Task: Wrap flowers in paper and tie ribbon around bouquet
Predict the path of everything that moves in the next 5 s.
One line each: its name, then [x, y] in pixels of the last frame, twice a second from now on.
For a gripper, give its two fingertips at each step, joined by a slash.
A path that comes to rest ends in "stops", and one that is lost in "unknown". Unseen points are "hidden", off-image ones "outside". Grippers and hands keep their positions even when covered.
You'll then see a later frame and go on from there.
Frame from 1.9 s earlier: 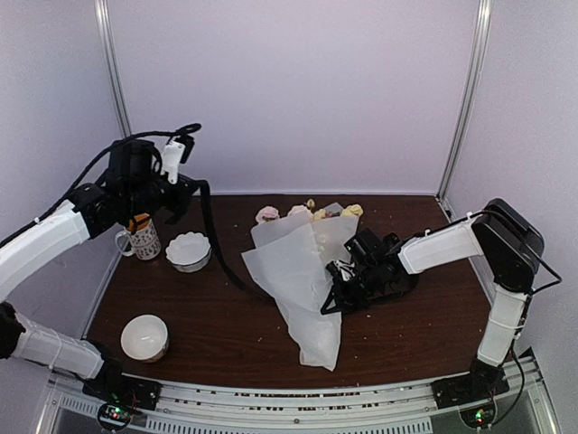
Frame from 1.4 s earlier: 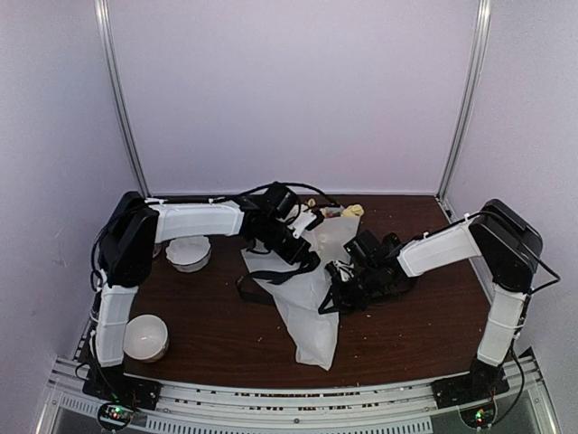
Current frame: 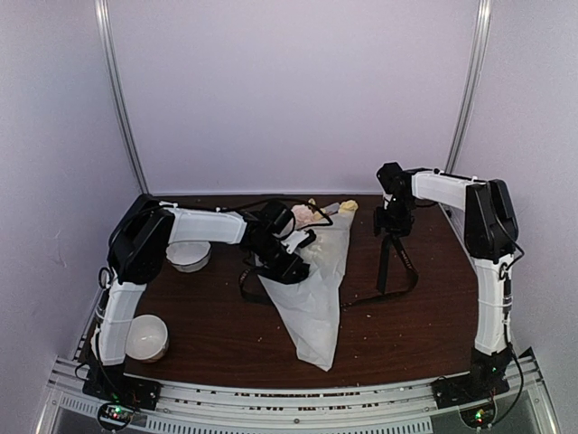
black ribbon: [341, 289] [341, 289] [339, 287] [324, 273] [294, 276] [285, 276] stops
robot's left gripper: [300, 277]/[300, 277] [300, 277]/[300, 277] [299, 276]/[299, 276] [298, 275]/[298, 275] [294, 268]/[295, 268] [281, 259]/[282, 259] [246, 228]/[246, 228] [276, 252]/[276, 253] [293, 244]/[293, 244] [294, 236]/[294, 236] [286, 229]/[293, 239]
robot's right gripper: [378, 234]/[396, 236] [381, 236]/[397, 236] [390, 243]/[391, 243] [369, 195]/[369, 195] [283, 212]/[283, 212] [282, 246]/[282, 246] [290, 243]/[290, 243] [282, 236]/[282, 237] [294, 211]/[305, 216] [297, 242]/[306, 247] [297, 242]/[297, 242]

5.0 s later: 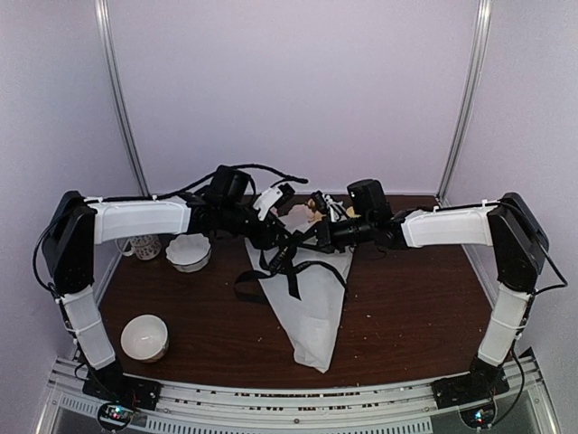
robot's left gripper: [283, 228]/[292, 239] [259, 238]/[272, 247] [258, 243]/[258, 244] [260, 228]/[261, 228] [256, 226]/[261, 230] [223, 210]/[244, 220] [216, 218]/[233, 223] [210, 225]/[234, 235] [191, 223]/[218, 230] [295, 231]/[299, 258] [303, 271]/[300, 288]
robot's right gripper: [297, 243]/[297, 243] [300, 246]/[300, 246] [295, 232]/[295, 233] [304, 245]/[304, 245] [310, 259]/[310, 259] [315, 255]/[315, 255] [339, 251]/[339, 251] [327, 266]/[327, 266] [325, 268]/[325, 269] [321, 270]/[321, 270] [319, 272]/[319, 272]

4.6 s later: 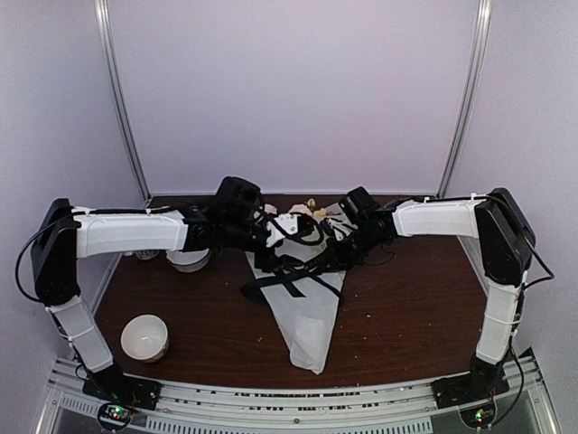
robot's left gripper: [301, 238]/[302, 265] [301, 272]/[299, 286] [301, 263]/[300, 276] [305, 273]/[303, 286] [304, 285]/[304, 286] [307, 267]/[307, 268] [305, 258]/[306, 259] [307, 255]/[307, 256] [307, 255]/[307, 255] [306, 255]/[307, 255] [302, 250]/[303, 251]
robot's right gripper: [321, 270]/[321, 270] [319, 272]/[319, 272] [319, 278]/[319, 278] [318, 278]/[318, 278] [319, 282]/[319, 282] [321, 301]/[325, 301] [338, 274]/[343, 275] [313, 292]/[316, 292] [321, 288]/[329, 290] [317, 271]/[326, 272] [323, 266]/[334, 267]

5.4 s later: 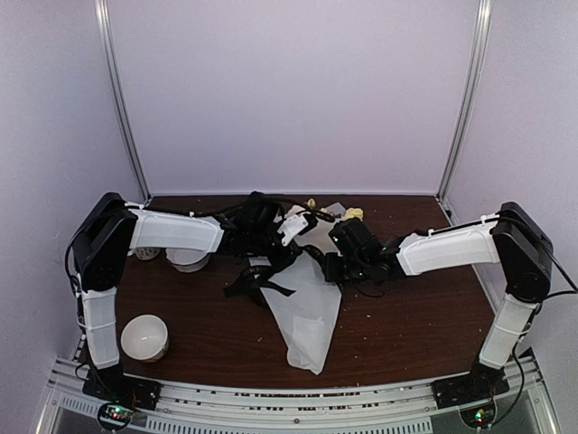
black ribbon: [282, 274] [282, 274] [284, 275] [286, 275] [287, 276] [287, 276] [287, 276] [287, 276] [290, 274] [293, 272] [294, 266]
robot's left gripper: [300, 252]/[300, 253] [298, 253]/[298, 253] [298, 253]/[299, 254] [298, 254]/[298, 254] [298, 254]/[298, 254] [298, 254]/[298, 254] [292, 252]/[300, 266] [256, 261]/[263, 276] [237, 282]/[247, 303] [241, 286]/[243, 289] [236, 292]/[236, 292]
robot's right gripper: [324, 268]/[337, 269] [324, 278]/[336, 277] [341, 302]/[355, 301] [347, 311]/[359, 309] [342, 308]/[354, 303] [342, 305]/[345, 303] [357, 297]/[357, 297] [358, 290]/[358, 290] [356, 280]/[356, 280] [354, 244]/[354, 244] [362, 229]/[362, 229]

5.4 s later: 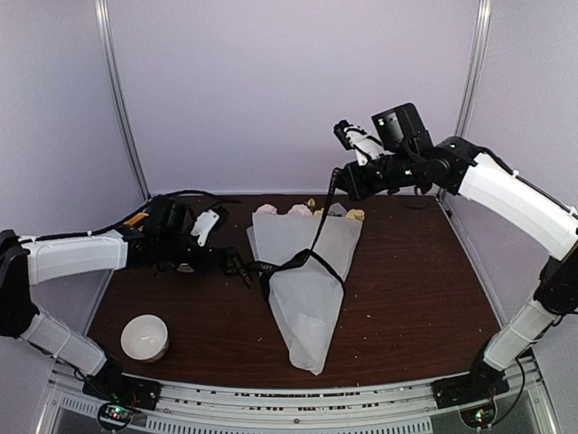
flower bouquet in white paper: [305, 273] [306, 273] [306, 272] [310, 270] [316, 266] [320, 264] [321, 264] [321, 264] [320, 264] [316, 265] [314, 266]
black ribbon: [293, 259] [280, 254] [274, 250] [286, 255] [310, 266] [314, 266] [304, 259] [300, 265] [299, 264] [296, 257] [297, 259]
robot's left gripper: [225, 255]/[225, 255] [229, 233]/[230, 233] [230, 233]/[230, 233] [171, 267]/[172, 267] [166, 266]/[166, 266] [225, 234]/[243, 255] [307, 179]/[317, 216] [334, 191]/[334, 191] [325, 179]/[326, 180] [331, 162]/[331, 162] [331, 157]/[331, 157]
robot's right gripper: [337, 184]/[337, 183] [269, 153]/[269, 153] [251, 149]/[251, 149] [452, 225]/[452, 225] [464, 224]/[464, 224] [368, 137]/[369, 137] [318, 134]/[318, 134] [326, 150]/[328, 150] [335, 286]/[344, 285] [317, 302]/[324, 301] [320, 275]/[329, 272]

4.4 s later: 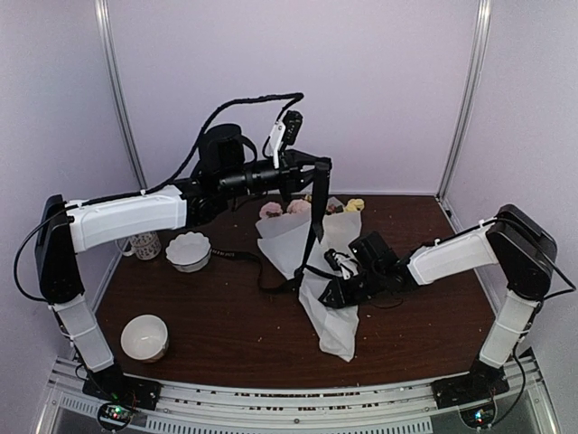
flower bouquet in white paper: [316, 265] [314, 266] [313, 266] [313, 266] [313, 266] [313, 266] [313, 266] [314, 265] [317, 257] [320, 248] [319, 253]
black ribbon: [296, 257] [297, 259] [297, 260] [299, 265] [298, 267] [298, 269] [298, 270] [300, 271] [309, 273] [319, 276] [317, 283]
robot's left gripper: [330, 166]/[330, 166] [331, 155]/[332, 155] [331, 165]/[331, 165] [323, 181]/[330, 192] [246, 221]/[255, 229] [238, 247]/[249, 261] [244, 259]/[244, 259] [263, 244]/[263, 245] [276, 235]/[276, 235] [170, 276]/[170, 276] [148, 275]/[148, 275]
robot's right gripper: [319, 302]/[327, 302] [319, 287]/[327, 285] [321, 200]/[336, 195] [323, 193]/[323, 193] [328, 201]/[328, 201] [329, 208]/[329, 208] [330, 212]/[330, 212] [325, 213]/[325, 213] [314, 205]/[314, 205] [470, 275]/[470, 275] [477, 284]/[478, 284]

